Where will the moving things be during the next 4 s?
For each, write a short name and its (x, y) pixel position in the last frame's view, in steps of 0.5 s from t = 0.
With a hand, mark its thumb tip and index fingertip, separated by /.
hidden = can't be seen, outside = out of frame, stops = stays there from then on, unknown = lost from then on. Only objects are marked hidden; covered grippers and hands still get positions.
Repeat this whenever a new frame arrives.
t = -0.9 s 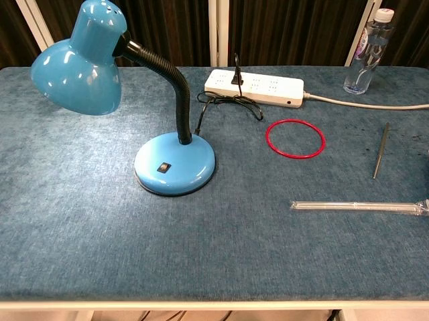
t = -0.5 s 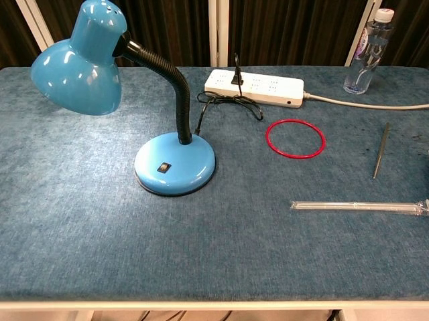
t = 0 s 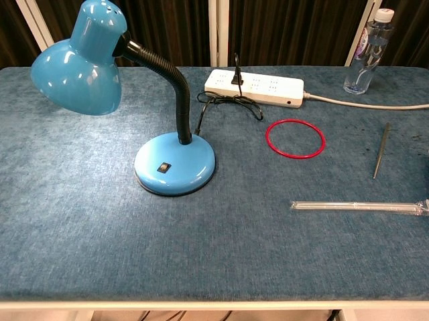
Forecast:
left robot hand: outside (0, 191)/(9, 124) (62, 213)/(103, 145) (108, 214)/(147, 153) (126, 218)/(163, 161) (130, 221)/(167, 165) (130, 217)/(166, 164) (104, 202)/(139, 147) (26, 182)/(60, 126)

